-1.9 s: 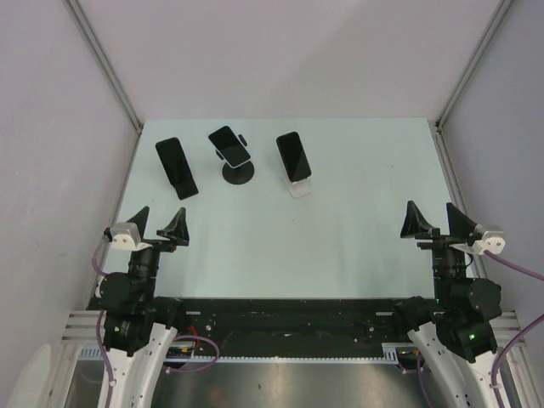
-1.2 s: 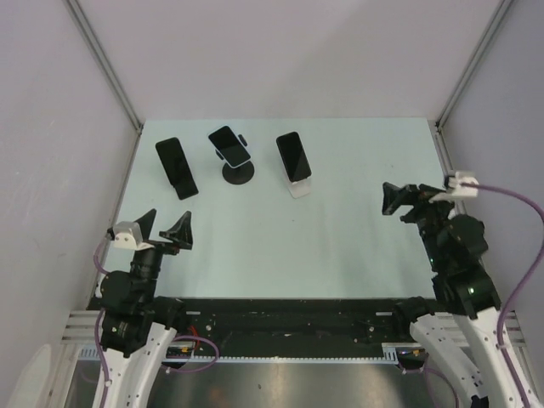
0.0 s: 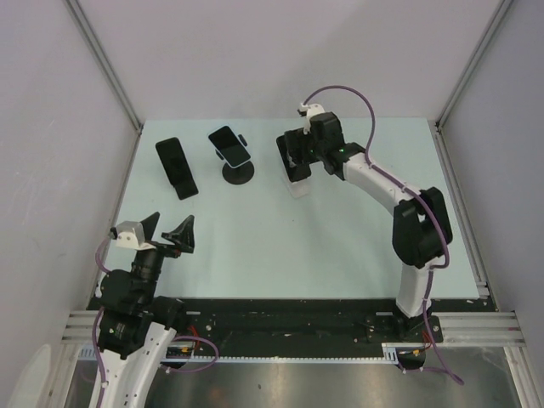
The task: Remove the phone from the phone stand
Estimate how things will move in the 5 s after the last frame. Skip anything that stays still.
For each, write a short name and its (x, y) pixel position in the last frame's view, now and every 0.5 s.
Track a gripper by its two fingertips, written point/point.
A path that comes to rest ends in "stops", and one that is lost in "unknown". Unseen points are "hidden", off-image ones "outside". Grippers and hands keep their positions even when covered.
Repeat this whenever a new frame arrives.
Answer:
black phone: (293, 156) (293, 156) (293, 156) (293, 156) (293, 156) (293, 156) (292, 156) (307, 153) (371, 149) (410, 167) (425, 172)
robot's right gripper: (289, 156)/(315, 149) (283, 159)/(307, 150) (282, 160)/(307, 151) (282, 162)/(305, 154) (283, 163)/(304, 156) (284, 163)/(304, 156) (281, 163)/(301, 155) (295, 157)/(317, 149) (363, 148)/(386, 146) (399, 169)/(421, 169) (414, 172)/(435, 172)

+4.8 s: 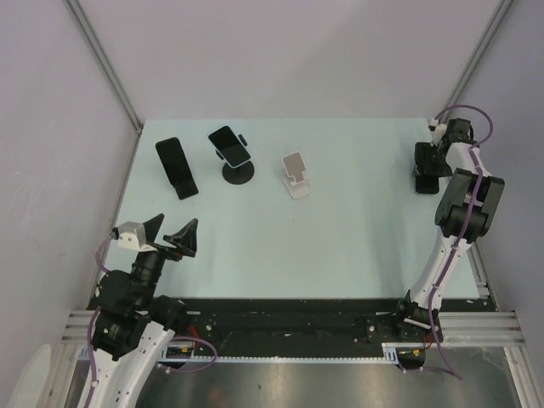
white phone stand: (296, 176) (296, 176) (296, 176) (296, 176) (296, 176) (296, 176) (295, 176) (302, 189) (334, 216) (356, 237) (364, 247)
robot's right gripper: (415, 174)/(436, 175) (411, 172)/(431, 171) (407, 172)/(432, 170) (398, 152)/(424, 151) (298, 148)/(323, 141) (282, 165)/(307, 159) (284, 167)/(301, 162) (288, 179)/(305, 174) (324, 199)/(344, 196) (361, 218)/(382, 219) (358, 232)/(379, 233)

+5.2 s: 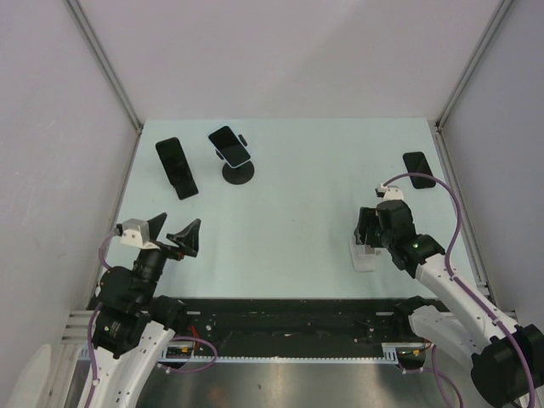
phone in light blue case: (230, 146) (230, 146) (230, 146) (230, 146) (230, 146) (230, 146) (232, 149) (251, 175) (267, 214) (270, 232) (272, 235)
black round-base phone stand: (236, 161) (236, 161) (236, 161) (236, 161) (236, 161) (236, 161) (238, 163) (254, 186) (277, 224) (281, 242) (284, 244)
robot's left gripper: (166, 213)/(198, 218) (168, 213)/(199, 218) (168, 211)/(200, 213) (181, 182)/(212, 177) (201, 136)/(230, 125) (204, 141)/(231, 128) (212, 141)/(235, 130) (237, 156)/(263, 157) (262, 190)/(284, 200) (263, 204)/(285, 214) (266, 207)/(287, 217)
robot's right gripper: (358, 232)/(378, 232) (351, 230)/(379, 231) (361, 200)/(391, 199) (355, 202)/(387, 196) (362, 200)/(395, 195) (363, 200)/(397, 196) (361, 201)/(394, 196) (355, 204)/(386, 196) (322, 218)/(344, 202) (284, 239)/(299, 223) (277, 236)/(287, 226)

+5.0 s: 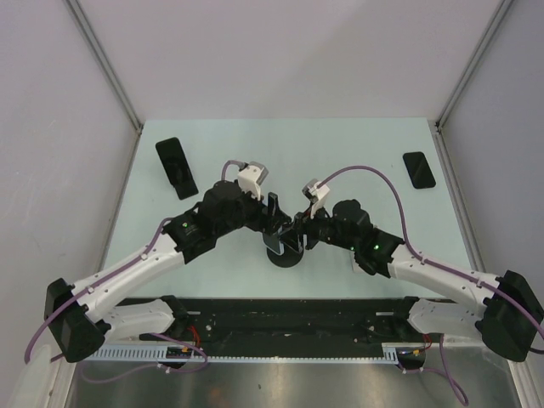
phone in light blue case: (272, 235) (272, 236) (270, 237) (268, 238) (266, 238) (265, 240) (272, 237) (263, 212) (251, 200) (253, 198) (264, 195)
robot's left gripper: (266, 207)/(287, 217) (265, 206)/(287, 216) (263, 209)/(282, 220) (260, 212)/(277, 223) (256, 213)/(273, 224) (254, 216)/(269, 230) (267, 217)/(280, 234) (257, 188)/(273, 206) (228, 181)/(251, 184) (233, 184)/(255, 182) (240, 180)/(258, 175)
robot's right gripper: (277, 235)/(287, 226) (279, 233)/(283, 229) (279, 238)/(283, 233) (279, 240)/(283, 235) (279, 239)/(282, 234) (280, 235)/(284, 231) (277, 236)/(281, 231) (280, 240)/(292, 228) (287, 239)/(305, 220) (278, 234)/(293, 212) (266, 221)/(278, 202)

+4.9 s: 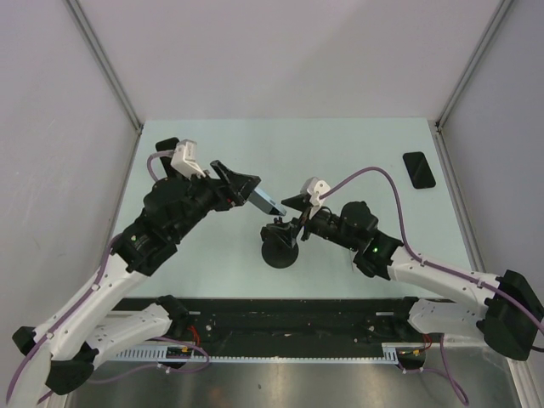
phone in light blue case: (261, 196) (271, 193) (274, 194) (278, 188) (311, 170) (369, 167) (387, 168) (386, 172) (388, 177) stops
robot's left gripper: (238, 181)/(257, 177) (246, 176)/(263, 171) (248, 178)/(265, 172) (251, 177)/(268, 171) (211, 133)/(244, 135) (203, 152)/(238, 158) (192, 148)/(228, 151) (191, 147)/(227, 151) (192, 148)/(228, 151) stops
robot's right gripper: (267, 224)/(281, 202) (267, 217)/(276, 202) (274, 210)/(279, 201) (281, 205)/(283, 202) (314, 189)/(316, 188) (380, 173)/(382, 174) (389, 178)/(390, 179) (388, 179)/(390, 181) (389, 179)/(402, 190) (384, 175)/(408, 181) (375, 173)/(401, 172)

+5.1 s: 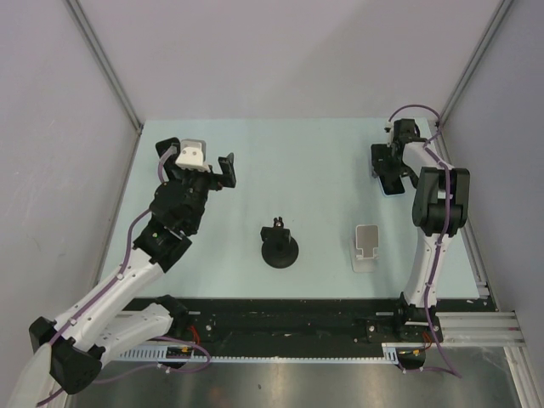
robot's left gripper: (195, 149)/(231, 153) (197, 149)/(232, 153) (197, 149)/(232, 153) (197, 149)/(233, 153) (197, 149)/(233, 153) (197, 149)/(233, 153) (198, 149)/(233, 154) (198, 149)/(234, 154) (196, 148)/(232, 153) (184, 148)/(221, 150) (158, 155)/(197, 153)
robot's right gripper: (376, 176)/(402, 175) (382, 177)/(400, 176) (385, 176)/(404, 173) (387, 174)/(406, 172) (388, 173)/(407, 171) (388, 173)/(407, 171) (386, 171)/(410, 169) (377, 163)/(403, 161) (303, 173)/(326, 159) (274, 228)/(286, 206) (270, 235)/(276, 221)

